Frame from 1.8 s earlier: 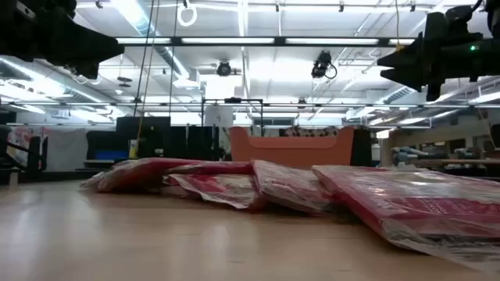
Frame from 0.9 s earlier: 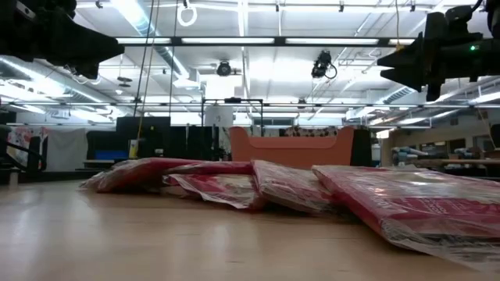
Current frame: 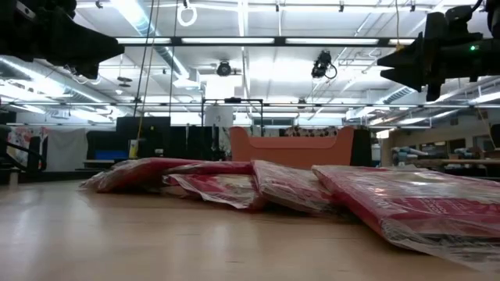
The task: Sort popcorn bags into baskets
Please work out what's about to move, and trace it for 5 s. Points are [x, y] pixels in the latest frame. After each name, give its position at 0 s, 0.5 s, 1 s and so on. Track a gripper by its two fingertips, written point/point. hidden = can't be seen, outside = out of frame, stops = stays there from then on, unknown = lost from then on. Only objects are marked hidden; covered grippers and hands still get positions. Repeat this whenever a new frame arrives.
red popcorn bag: [127, 179] [127, 179] [127, 179] [127, 179] [127, 179] [127, 178] [127, 177] [160, 149] [216, 102] [261, 98] [295, 112]
robot's left gripper: [124, 48]/[120, 43] [124, 40]/[121, 32] [134, 54]/[128, 45] [150, 89]/[140, 71] [140, 141]/[131, 141] [119, 153]/[95, 171] [123, 168]/[98, 194] [113, 176]/[112, 177] [184, 77]/[183, 78] [266, 50]/[266, 50] [284, 93]/[283, 94]
robot's right gripper: [376, 64]/[379, 74] [376, 64]/[379, 74] [376, 64]/[379, 74] [376, 63]/[379, 74] [378, 44]/[377, 56] [365, 53]/[365, 62] [359, 59]/[359, 69] [359, 59]/[358, 69] [359, 57]/[358, 67] [359, 52]/[358, 62] [359, 50]/[358, 60]

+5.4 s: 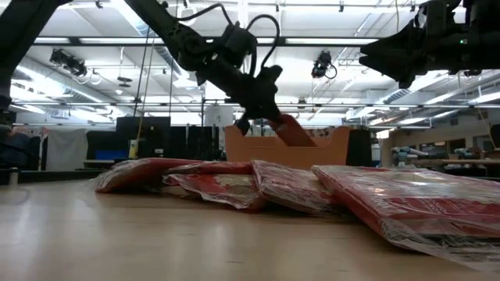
red popcorn bag: [295, 141] [291, 158] hidden hidden hidden hidden hidden hidden hidden hidden hidden
red popcorn bag: [148, 173] [148, 173] [148, 173] [148, 173] [148, 173] [148, 174] [135, 173] [106, 169] [181, 127] [245, 110] [281, 97]
robot's left gripper: [285, 120]/[284, 122] [281, 90]/[279, 100] [257, 97]/[260, 97] [221, 110]/[228, 110] [195, 122]/[199, 125] [161, 149]/[160, 167] [142, 176]/[142, 190] [112, 161]/[111, 162] [192, 83]/[191, 83] [249, 62]/[249, 62] [271, 55]/[271, 55]
robot's right gripper: [359, 50]/[358, 60] [360, 50]/[358, 60] [360, 50]/[358, 60] [358, 54]/[357, 64] [356, 59]/[356, 68] [357, 46]/[357, 54] [357, 40]/[358, 48] [357, 41]/[357, 49] [357, 41]/[357, 49] [356, 42]/[357, 50] [354, 48]/[354, 56]

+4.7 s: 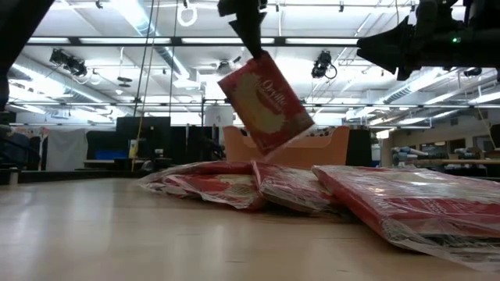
red popcorn bag: [266, 105] [291, 92] [281, 137] hidden hidden hidden hidden hidden hidden hidden hidden
red popcorn bag: [216, 173] [216, 173] [216, 173] [216, 173] [216, 173] [216, 173] [216, 173] [216, 174] [208, 174] [214, 164] [243, 131]
robot's left gripper: [259, 60]/[259, 60] [277, 62]/[277, 62] [276, 110]/[276, 110] [254, 128]/[257, 127] [254, 120]/[261, 122] [279, 109]/[284, 109] [246, 118]/[259, 120] [214, 162]/[227, 176] [186, 170]/[185, 183] [192, 165]/[191, 166] [218, 102]/[218, 102]

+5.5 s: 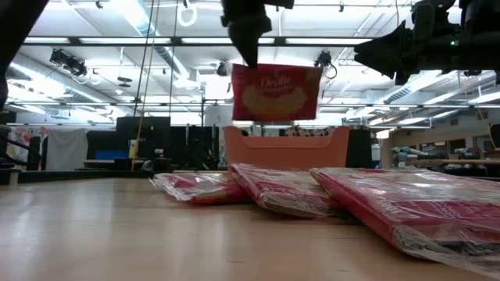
red popcorn bag: [276, 93] [284, 118] hidden hidden hidden hidden hidden hidden hidden hidden hidden
red popcorn bag: [211, 188] [211, 188] [211, 188] [211, 188] [211, 188] [211, 188] [213, 187] [221, 186] [237, 156] [254, 120] [269, 95]
red popcorn bag: [291, 190] [291, 190] [291, 190] [291, 190] [291, 190] [291, 190] [292, 190] [298, 190] [303, 192] [307, 194] [311, 196]
red popcorn bag: [423, 208] [423, 208] [423, 208] [423, 208] [423, 208] [423, 208] [423, 208] [425, 208] [432, 209] [439, 209] [445, 210]
robot's left gripper: [255, 70]/[255, 70] [269, 97]/[269, 97] [261, 126]/[262, 130] [268, 122]/[267, 121] [178, 167]/[168, 172] [179, 178]/[178, 173] [185, 194]/[191, 171] [207, 194]/[211, 184] [211, 136]/[211, 136] [255, 76]/[255, 76] [248, 94]/[248, 94]

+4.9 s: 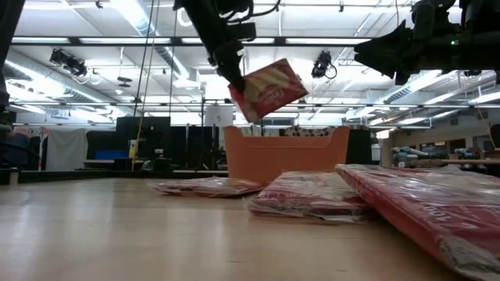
red popcorn bag: [268, 91] [273, 113] [278, 136] [280, 145] [280, 145] [280, 145] [280, 145] [278, 140] [275, 144] hidden hidden
robot's left gripper: [245, 90]/[245, 91] [248, 128]/[247, 129] [268, 102]/[265, 105] [238, 135]/[234, 138] [251, 132]/[253, 135] [269, 112]/[272, 113] [268, 142]/[269, 143] [270, 135]/[270, 135] [269, 118]/[269, 118] [265, 133]/[268, 135] [280, 126]/[275, 125]

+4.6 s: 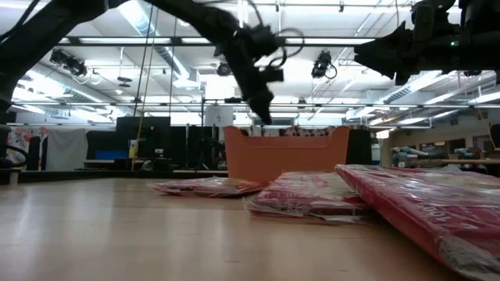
red popcorn bag: [211, 187] [211, 187] [211, 187] [221, 188] [233, 189] [250, 190] [254, 189] [248, 187] [244, 186] [241, 187] [238, 187]
red popcorn bag: [311, 196] [311, 196] [311, 196] [311, 196] [319, 196] [354, 194] [374, 192] [370, 194] [362, 195] [350, 196] [338, 197]
red popcorn bag: [445, 210] [445, 210] [445, 210] [445, 210] [448, 210] [467, 208] [484, 206] [484, 204] [481, 205] [478, 209] [474, 213]
robot's left gripper: [271, 123]/[274, 126] [273, 127]/[267, 126] [232, 174]/[224, 181] [242, 201]/[237, 207] [268, 214]/[263, 224] [308, 187]/[305, 203] [315, 164]/[314, 183] [308, 191]/[307, 203] [299, 184]/[296, 191] [300, 181]/[298, 189] [281, 174]/[278, 181]
robot's right gripper: [353, 50]/[353, 58] [353, 51]/[353, 59] [353, 50]/[353, 59] [343, 64]/[337, 72] [337, 125]/[333, 132] [354, 169]/[350, 175] [353, 135]/[347, 147] [381, 142]/[372, 154] [383, 159]/[373, 164] [373, 176]/[365, 180] [356, 181]/[355, 181]

